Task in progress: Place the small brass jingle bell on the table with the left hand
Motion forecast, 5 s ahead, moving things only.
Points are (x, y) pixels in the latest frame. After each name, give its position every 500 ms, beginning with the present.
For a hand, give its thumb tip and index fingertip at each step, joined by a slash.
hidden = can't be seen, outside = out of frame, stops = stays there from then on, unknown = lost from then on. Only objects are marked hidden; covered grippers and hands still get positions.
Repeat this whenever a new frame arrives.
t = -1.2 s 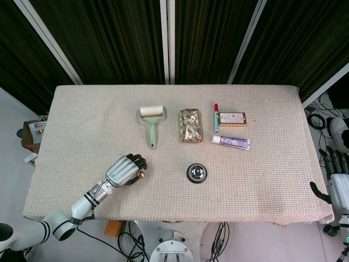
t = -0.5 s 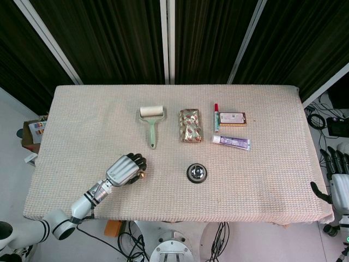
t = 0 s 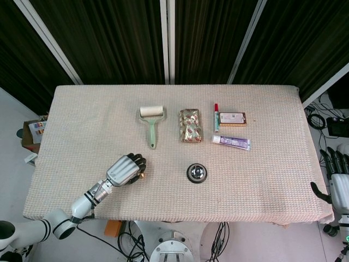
small brass jingle bell: (142, 175) (142, 175) (142, 175) (142, 175) (142, 175) (140, 168) (135, 158) (128, 157) (127, 160) (122, 155) (125, 160)
left robot hand: (140, 174)/(142, 172) (140, 174)/(140, 172) (140, 174)/(140, 172) (140, 174)/(141, 172) (140, 173)/(140, 172) (137, 165)/(137, 164) (131, 156)/(132, 154) (126, 157)/(126, 156) (124, 158)/(126, 155) (120, 154)/(124, 148) (122, 159)/(123, 156)

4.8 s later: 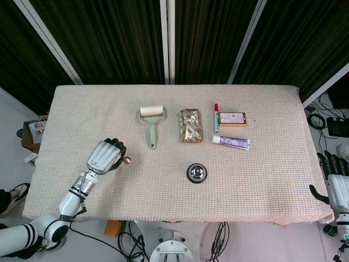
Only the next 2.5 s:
left robot hand: (122, 158)/(123, 156) (121, 160)/(123, 156) (122, 162)/(124, 157) (122, 162)/(129, 151) (106, 166)/(108, 143) (85, 173)/(73, 140)
right robot hand: (311, 186)/(318, 153) (311, 186)/(318, 153) (311, 186)/(318, 153) (312, 186)/(320, 153) (314, 184)/(322, 152) (316, 183)/(325, 151)

